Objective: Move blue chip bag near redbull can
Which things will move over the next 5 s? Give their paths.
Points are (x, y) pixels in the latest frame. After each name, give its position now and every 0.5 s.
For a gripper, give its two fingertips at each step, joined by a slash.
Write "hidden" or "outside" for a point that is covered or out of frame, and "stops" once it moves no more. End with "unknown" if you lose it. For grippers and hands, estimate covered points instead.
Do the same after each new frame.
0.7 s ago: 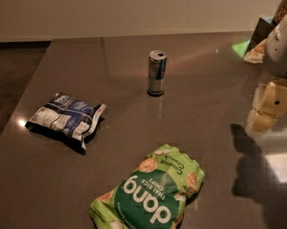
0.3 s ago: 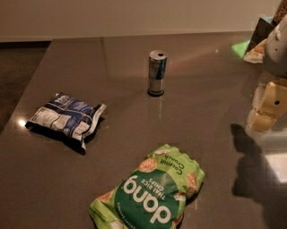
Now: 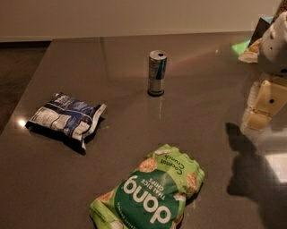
blue chip bag: (67, 119) (67, 119) (67, 119) (67, 119) (67, 119) (67, 119) (67, 119) (68, 118) (70, 118) (93, 114) (117, 109)
robot gripper: (246, 132)/(239, 59) (212, 132)/(204, 61) (178, 136)/(170, 67) (145, 138)/(143, 71) (119, 141)/(121, 75) (101, 144)/(104, 80) (89, 148)/(93, 86) (90, 139)/(93, 100) (91, 129)/(92, 115) (111, 120)/(111, 110) (136, 112)/(136, 103)

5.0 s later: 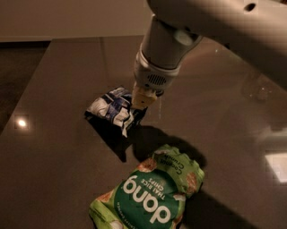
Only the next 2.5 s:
blue chip bag: (117, 109) (133, 102) (139, 100) (140, 100) (139, 102) (138, 103)
robot gripper: (136, 112)/(136, 103) (152, 104)/(152, 96) (161, 101)/(161, 93) (165, 105)/(164, 89) (167, 114)/(165, 77) (168, 121)/(166, 68)

